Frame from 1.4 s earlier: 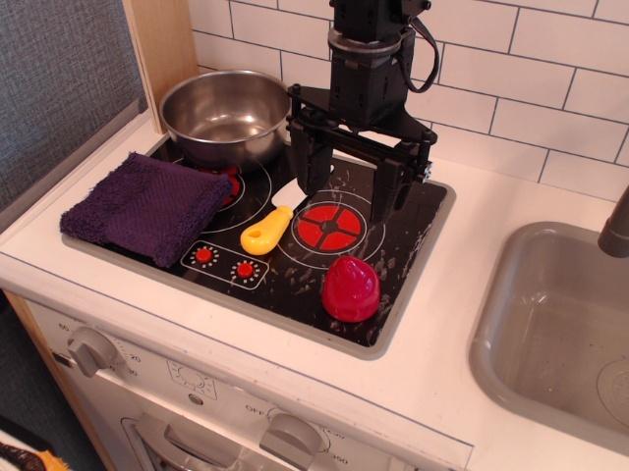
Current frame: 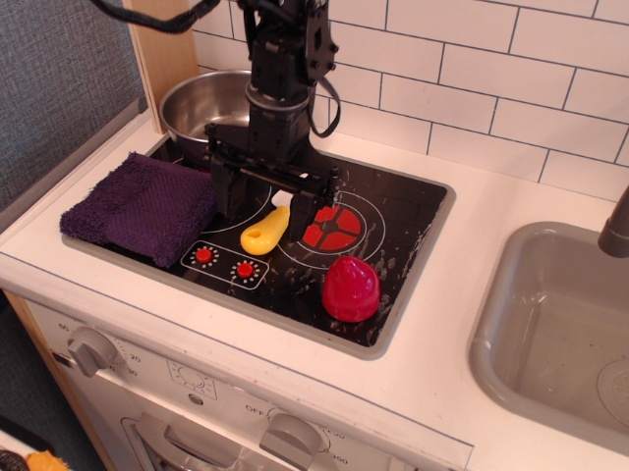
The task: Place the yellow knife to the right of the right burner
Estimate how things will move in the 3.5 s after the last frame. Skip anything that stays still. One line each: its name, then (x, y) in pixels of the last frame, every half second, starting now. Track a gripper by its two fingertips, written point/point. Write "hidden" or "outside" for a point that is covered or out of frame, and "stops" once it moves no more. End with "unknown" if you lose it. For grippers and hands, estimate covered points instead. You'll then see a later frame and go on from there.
yellow-handled toy knife: (282, 212) (282, 212) (276, 210) (338, 177) (392, 171) (418, 196) stops
black robot gripper: (227, 217)/(296, 240) (229, 235)/(292, 251) (245, 233)/(281, 243) (307, 203)/(344, 212) (364, 198)/(402, 209) (388, 218)/(430, 233) (378, 186)/(439, 208) (365, 178)/(433, 204)

